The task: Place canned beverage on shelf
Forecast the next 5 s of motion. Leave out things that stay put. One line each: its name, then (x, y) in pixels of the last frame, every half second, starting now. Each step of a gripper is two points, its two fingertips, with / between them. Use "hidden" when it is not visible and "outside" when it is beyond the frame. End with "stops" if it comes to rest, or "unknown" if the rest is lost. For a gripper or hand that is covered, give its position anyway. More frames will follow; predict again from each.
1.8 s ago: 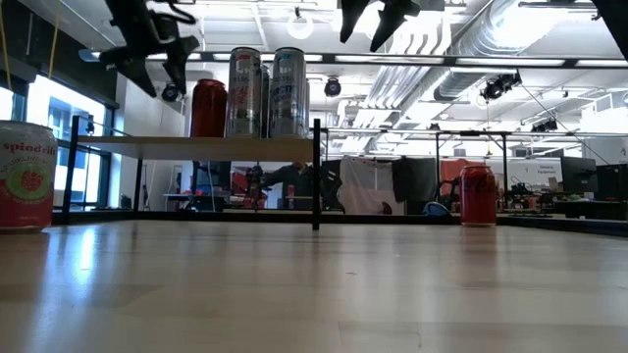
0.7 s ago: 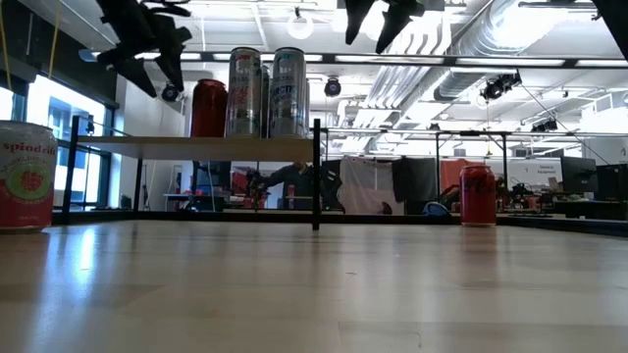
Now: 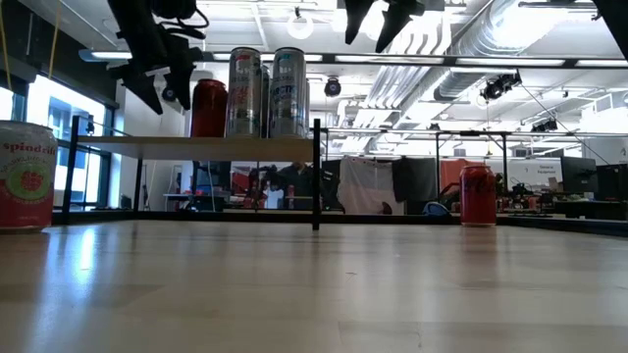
left gripper: (161, 115)/(188, 110) (164, 113)/(191, 109) (158, 97)/(184, 85) (155, 91)/(178, 80) (151, 84)/(172, 74) (149, 99)/(169, 93) (143, 97)/(164, 88) (157, 85)/(174, 74) (166, 79)/(184, 61) (172, 76)/(193, 52) (169, 63)/(186, 37)
right gripper: (347, 44)/(378, 53) (347, 44)/(378, 53) (367, 64)/(396, 70) (383, 89)/(414, 91) (399, 114)/(432, 112) (394, 132)/(429, 129) (405, 137)/(441, 131) (439, 126)/(480, 130) (452, 151)/(493, 152) (457, 185)/(495, 179) (454, 193)/(490, 189)

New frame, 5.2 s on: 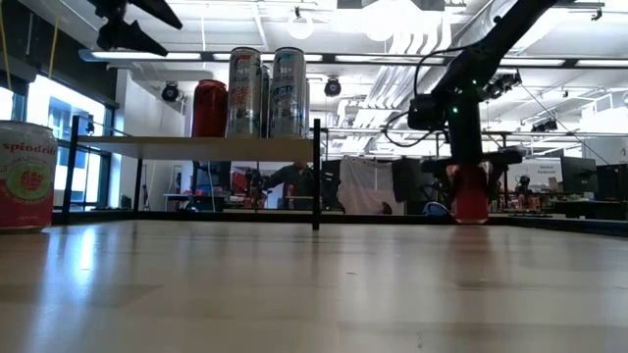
red Coca-Cola can: (471, 194) (465, 196) (436, 167) (385, 102) (332, 91) (294, 118) (275, 157) (261, 179) (250, 178) stops
left gripper: (167, 55)/(182, 28) (175, 56)/(192, 31) (163, 36)/(171, 8) (160, 27)/(167, 1) (160, 9)/(165, 0) outside (134, 8)/(131, 0) (147, 30)/(143, 2) (139, 34)/(137, 6) (184, 37)/(179, 9) (205, 58)/(203, 24)
right gripper: (452, 195)/(489, 192) (447, 194)/(482, 192) (418, 164)/(453, 159) (363, 97)/(409, 100) (304, 81)/(365, 93) (259, 111)/(330, 114) (238, 155)/(310, 143) (227, 173)/(293, 164) (221, 149)/(283, 151) (232, 79)/(287, 102) outside

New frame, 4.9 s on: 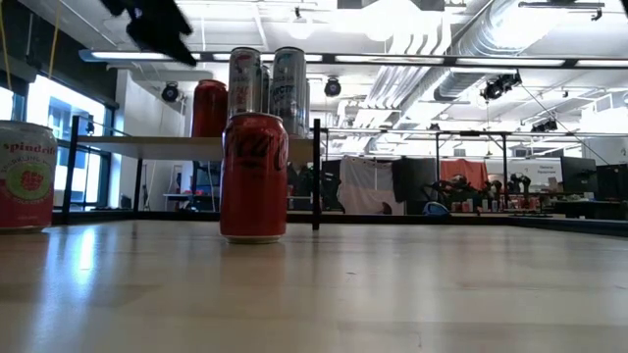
red Coca-Cola can: (254, 178) (254, 178) (254, 178) (254, 178) (262, 179) (273, 179) (278, 180) (271, 180) (272, 180) (250, 156) (169, 45)
left gripper: (195, 66)/(191, 33) (232, 35)/(234, 0) (238, 65)/(252, 36) (245, 95)/(270, 71) (253, 119)/(284, 103) (261, 142)/(298, 134) (267, 149)/(304, 141) (253, 178)/(283, 178) (257, 178)/(291, 176) (237, 147)/(270, 140) outside

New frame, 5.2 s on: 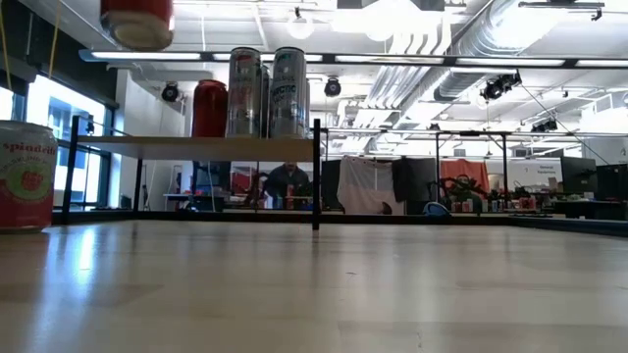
red Coca-Cola can: (136, 0) (130, 34) (157, 49) (180, 76) (187, 89) (189, 94) (191, 99) stops
left gripper: outside (120, 27)/(126, 17) (145, 40)/(150, 32) (171, 68)/(178, 62) (179, 81)/(188, 77) (182, 87)/(191, 82) (184, 91)/(195, 87) stops

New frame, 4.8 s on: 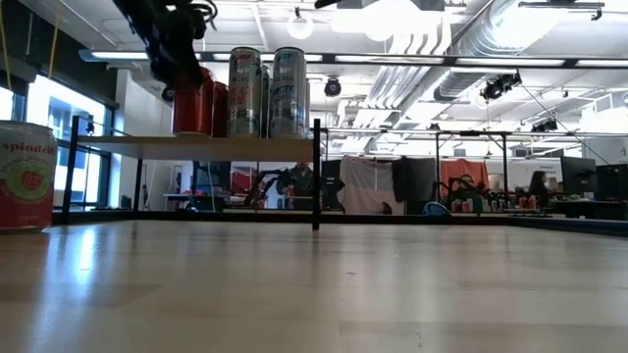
left gripper: (185, 88)/(201, 83) (177, 93)/(191, 87) (170, 98)/(182, 90) (165, 102)/(175, 93) (169, 102)/(180, 94) (167, 101)/(177, 95) (163, 53)/(164, 24) (161, 16)/(158, 2) (111, 24)/(98, 12) (57, 55)/(36, 43) (38, 80)/(8, 69)
right gripper: (299, 0)/(315, 6) (299, 0)/(315, 13) (298, 0)/(315, 19) (297, 0)/(315, 24) (296, 0)/(313, 21) (295, 0)/(313, 22) (317, 6)/(348, 26) (338, 8)/(366, 27) (381, 3)/(398, 23) outside outside

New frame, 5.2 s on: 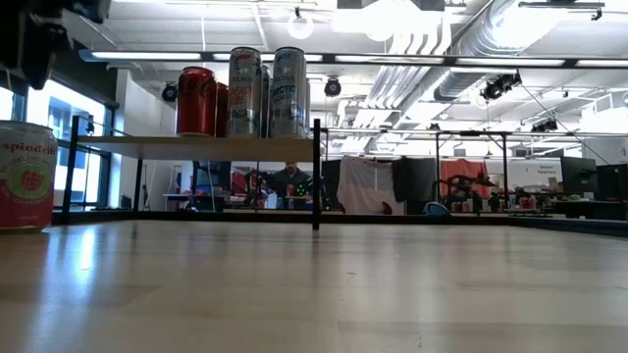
pink and white Spindrift can: (21, 176) (22, 176) (18, 176) (18, 176) (19, 174) (17, 171) (26, 157) (50, 118) (74, 78) (88, 55) hidden
left gripper: (40, 88)/(5, 78) (41, 120)/(15, 116) (34, 141)/(13, 141) (34, 146)/(15, 148) (41, 139)/(12, 141) (41, 132)/(0, 134) (43, 122)/(13, 123) (59, 88)/(47, 86) (74, 55)/(80, 49) (83, 34)/(100, 26) outside

